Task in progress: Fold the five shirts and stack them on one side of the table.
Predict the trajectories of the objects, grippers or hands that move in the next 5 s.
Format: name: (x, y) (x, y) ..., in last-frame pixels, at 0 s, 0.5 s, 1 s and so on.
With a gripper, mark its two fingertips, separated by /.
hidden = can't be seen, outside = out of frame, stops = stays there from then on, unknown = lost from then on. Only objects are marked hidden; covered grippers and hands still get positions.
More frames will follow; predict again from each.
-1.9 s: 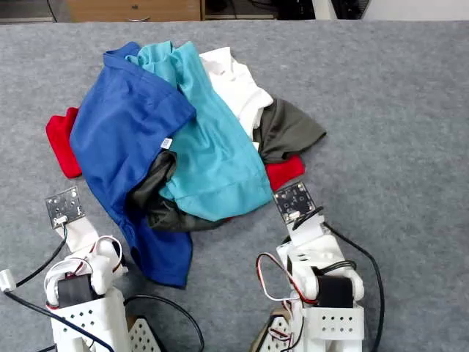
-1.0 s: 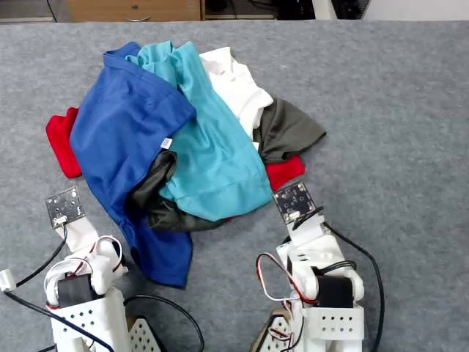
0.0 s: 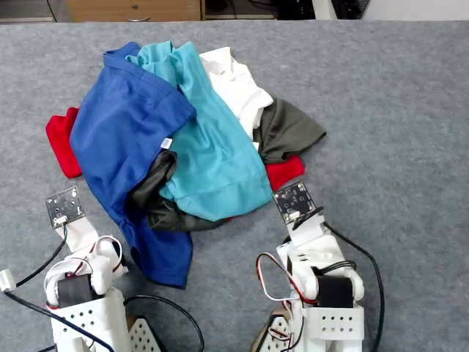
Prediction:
left gripper: (114, 254)/(108, 257) (114, 254)/(108, 257) (114, 254)/(108, 257) (114, 254)/(108, 257) (114, 254)/(108, 257) (114, 254)/(108, 257) (114, 254)/(108, 257) (114, 254)/(108, 257) (114, 254)/(108, 257) (113, 245)/(107, 248) (70, 191)/(63, 194)
right gripper: (292, 248)/(299, 245) (292, 248)/(299, 245) (292, 248)/(299, 245) (292, 248)/(299, 245) (292, 248)/(299, 245) (292, 248)/(299, 245) (292, 248)/(299, 245) (292, 248)/(299, 245) (292, 248)/(299, 245) (291, 248)/(298, 245) (290, 232)/(297, 229)

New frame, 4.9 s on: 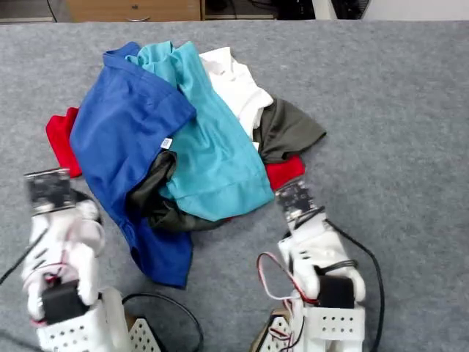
royal blue garment: (132, 150) (132, 150) (132, 150) (132, 150) (160, 138) (208, 117) (250, 118) (285, 150) (319, 182) (334, 195) (335, 195)
turquoise garment: (202, 136) (202, 136) (202, 136) (202, 136) (202, 136) (202, 136) (202, 136) (201, 133) (200, 131) (163, 134) (103, 141)
white garment: (230, 94) (230, 94) (230, 94) (230, 94) hidden hidden hidden hidden (230, 94) (194, 98) (134, 106)
dark olive garment: (220, 165) (220, 165) (220, 165) (220, 165) (224, 162) (231, 157) (232, 157) (226, 164) (221, 170) (199, 171) (166, 168)
left gripper: (76, 193)/(69, 195) (44, 183)/(37, 188) (47, 203)/(40, 208) (59, 218)/(51, 223) (60, 216)/(53, 221) (63, 215)/(56, 220) (83, 203)/(70, 209) (128, 176)/(102, 185) (174, 149)/(134, 160) outside outside
right gripper: (292, 242)/(299, 239) (281, 191)/(290, 187) (215, 151)/(228, 144) (171, 134)/(182, 128) (222, 100)/(229, 96) (309, 47)/(316, 43) (364, 31)/(371, 28) (373, 70)/(380, 70) (382, 110)/(389, 112) (380, 130)/(387, 132) (371, 136)/(378, 137)

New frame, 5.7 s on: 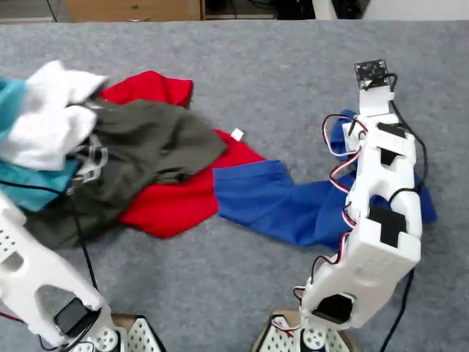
royal blue garment: (336, 196) (336, 196) (336, 196) (336, 196) (336, 196) (336, 196) (336, 196) (336, 197) (320, 185) (249, 127) (223, 108)
turquoise garment: (18, 150) (58, 123) (97, 95) (62, 95) (15, 88) (20, 79) (19, 83) stops
white garment: (50, 116) hidden hidden hidden (18, 75) hidden (16, 67) stops
dark olive garment: (121, 163) (114, 158) (106, 153) (88, 153) hidden (16, 117) (16, 136) (16, 149) (16, 159) stops
red garment: (163, 160) (155, 160) (147, 160) (100, 153) (47, 143) (57, 142) (56, 152) stops
left gripper: outside outside (155, 165)/(143, 165) (141, 161)/(133, 161) outside (15, 121)/(3, 128) outside outside outside (9, 211)/(3, 216) (31, 191)/(24, 195)
right gripper: (358, 145)/(365, 145) (358, 145)/(365, 145) (358, 145)/(365, 145) (358, 145)/(365, 145) (358, 145)/(365, 145) (358, 146)/(365, 146) (360, 148)/(367, 148) (347, 131)/(354, 130) (312, 93)/(320, 91) (229, 11)/(236, 7) outside

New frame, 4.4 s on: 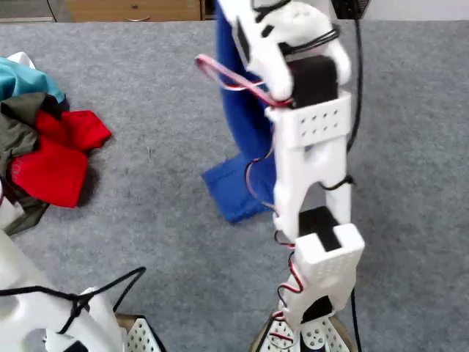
royal blue garment: (258, 133) (211, 99) (270, 145) (321, 171) (339, 189) (341, 192) stops
left gripper: (6, 216)/(0, 221) (22, 192)/(15, 197) (67, 187)/(60, 190) (86, 181)/(78, 183) (92, 178)/(84, 181) (65, 187)/(58, 190) (66, 212)/(59, 216) (77, 232)/(70, 236) stops
right gripper: (229, 11)/(236, 7) outside (370, 92)/(377, 92) outside outside (280, 132)/(293, 126) (236, 153)/(252, 144) (214, 166)/(231, 159) (215, 181)/(235, 172) stops

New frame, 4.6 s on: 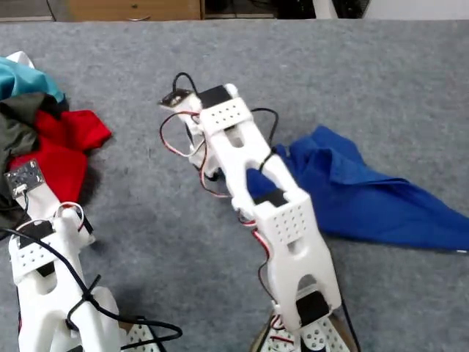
royal blue garment: (341, 192) (341, 192) (341, 192) (329, 188) (268, 168) (207, 148) (169, 135) (224, 150) (247, 156) (248, 158) (251, 158)
left gripper: (79, 235)/(72, 239) (79, 235)/(72, 239) (79, 235)/(72, 239) (79, 235)/(72, 239) (79, 235)/(72, 239) (79, 235)/(72, 239) (81, 232)/(74, 236) (91, 217)/(83, 221) (145, 223)/(134, 223) (227, 243)/(213, 236) (254, 238)/(240, 232)
right gripper: (215, 180)/(234, 172) (219, 179)/(234, 173) (223, 179)/(233, 174) (221, 168)/(228, 163) (194, 111)/(201, 106) (167, 54)/(174, 49) (170, 16)/(177, 11) (293, 51)/(300, 47) (351, 88)/(358, 86) (364, 126)/(372, 127) (374, 125)/(381, 126)

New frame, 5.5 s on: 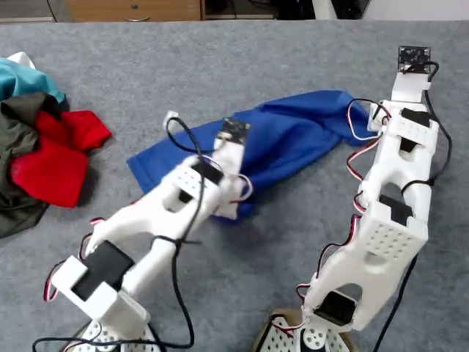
royal blue garment: (251, 152) (237, 140) (233, 143) (244, 168) (248, 182) (226, 156) (216, 145) stops
left gripper: (232, 207)/(226, 205) (177, 143)/(170, 142) (127, 102)/(120, 102) (85, 96)/(78, 98) (62, 94)/(55, 97) (114, 111)/(107, 113) (148, 91)/(130, 95) (203, 119)/(183, 119) (230, 149)/(220, 146) (227, 149)/(220, 147) (224, 148)/(217, 147)
right gripper: (375, 123)/(383, 125) (367, 102)/(374, 102) (380, 85)/(387, 84) (424, 75)/(432, 73) (441, 70)/(449, 69) (347, 90)/(354, 89) (315, 102)/(322, 100) (324, 100)/(332, 98) (328, 96)/(336, 95) stops

